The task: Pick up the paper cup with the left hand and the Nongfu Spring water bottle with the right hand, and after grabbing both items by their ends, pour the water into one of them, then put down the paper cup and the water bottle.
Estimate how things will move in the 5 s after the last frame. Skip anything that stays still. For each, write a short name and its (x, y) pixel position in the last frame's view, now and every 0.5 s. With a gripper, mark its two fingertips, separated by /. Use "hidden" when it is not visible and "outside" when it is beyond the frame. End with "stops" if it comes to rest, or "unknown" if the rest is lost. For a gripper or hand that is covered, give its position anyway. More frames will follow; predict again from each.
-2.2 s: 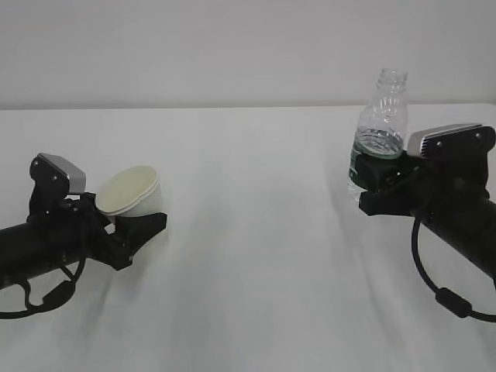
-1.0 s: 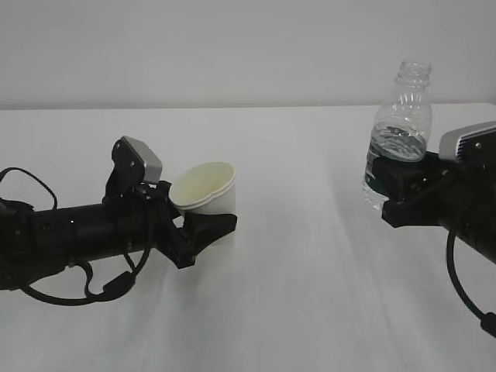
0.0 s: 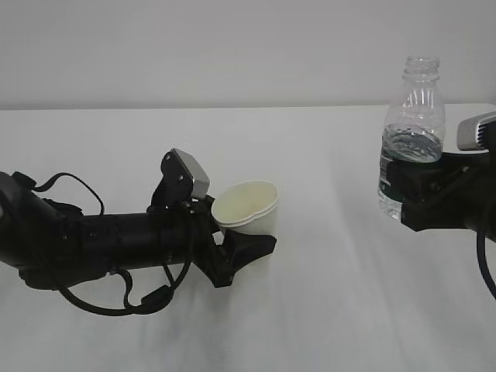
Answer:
white paper cup: (248, 218) (274, 224) (286, 227) (293, 228) (299, 223) (304, 219) (312, 220) (322, 221) stops
clear water bottle with green label: (412, 143) (412, 155) (409, 155) (409, 154) (413, 153) stops
robot's left gripper: (251, 218)/(269, 239) (278, 225)/(294, 249) (290, 225)/(303, 254) (297, 225)/(309, 254) (306, 224)/(317, 253) (309, 217)/(321, 244) (328, 223)/(340, 253) (322, 218)/(336, 246) stops
robot's right gripper: (391, 173)/(421, 163) (393, 183)/(423, 172) (392, 185)/(421, 172) (396, 184)/(425, 167) (409, 182)/(438, 160) (414, 183)/(441, 157) (418, 185)/(441, 155) (420, 186)/(439, 154) (427, 185)/(444, 152) (429, 181)/(445, 148) (424, 178)/(439, 144)

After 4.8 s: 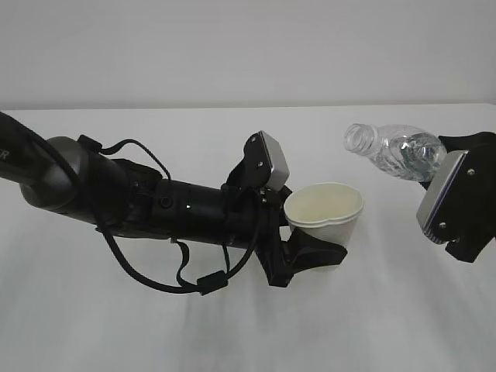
robot's right gripper: (426, 177)/(442, 144) (425, 178)/(437, 144) (426, 178)/(436, 143) (427, 172)/(436, 138) (428, 171)/(435, 137) stops

